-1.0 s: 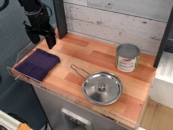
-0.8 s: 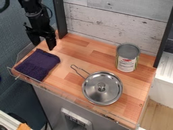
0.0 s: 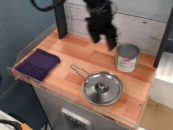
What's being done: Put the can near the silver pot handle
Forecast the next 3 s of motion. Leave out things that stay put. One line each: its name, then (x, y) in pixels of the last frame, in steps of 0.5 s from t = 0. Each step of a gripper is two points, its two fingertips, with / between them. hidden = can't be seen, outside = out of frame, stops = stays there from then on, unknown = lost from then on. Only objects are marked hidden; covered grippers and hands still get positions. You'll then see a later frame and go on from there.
green bean can: (128, 58) (128, 58) (128, 58) (112, 56) (97, 53) (85, 53) (76, 53)
black robot gripper: (96, 43)/(111, 50) (144, 53)/(160, 64) (156, 61)/(171, 72) (131, 53)/(145, 62) (106, 45)/(119, 52) (88, 37)/(101, 43) (75, 29)/(89, 34)

